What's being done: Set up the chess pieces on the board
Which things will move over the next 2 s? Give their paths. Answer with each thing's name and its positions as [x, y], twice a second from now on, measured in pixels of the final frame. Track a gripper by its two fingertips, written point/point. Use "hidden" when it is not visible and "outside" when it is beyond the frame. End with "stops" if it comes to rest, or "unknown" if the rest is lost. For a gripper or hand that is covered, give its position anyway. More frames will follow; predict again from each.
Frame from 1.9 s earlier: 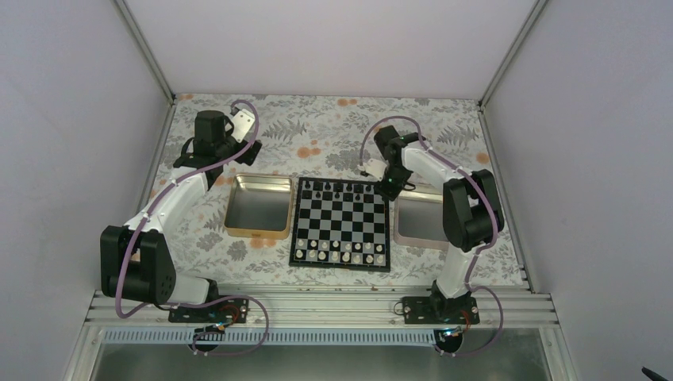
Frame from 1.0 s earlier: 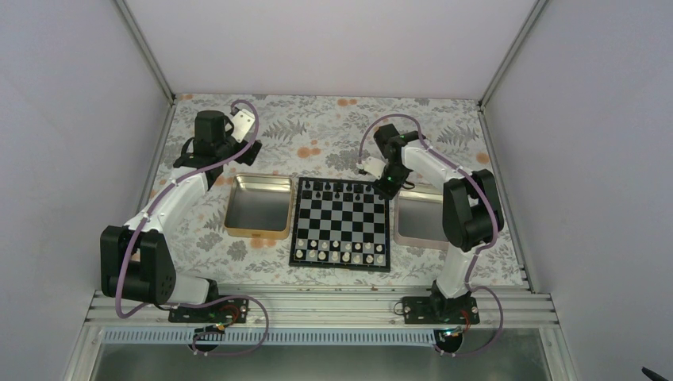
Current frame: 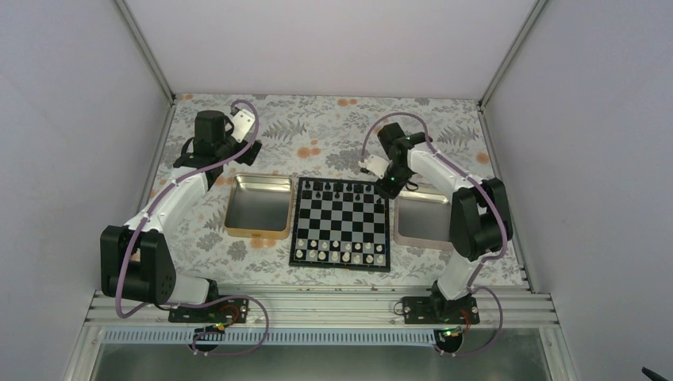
robot's right gripper: [382, 197]/[386, 192] [385, 209]/[386, 208] [381, 207]/[381, 206] [379, 204]/[380, 202] [377, 199]/[386, 187]

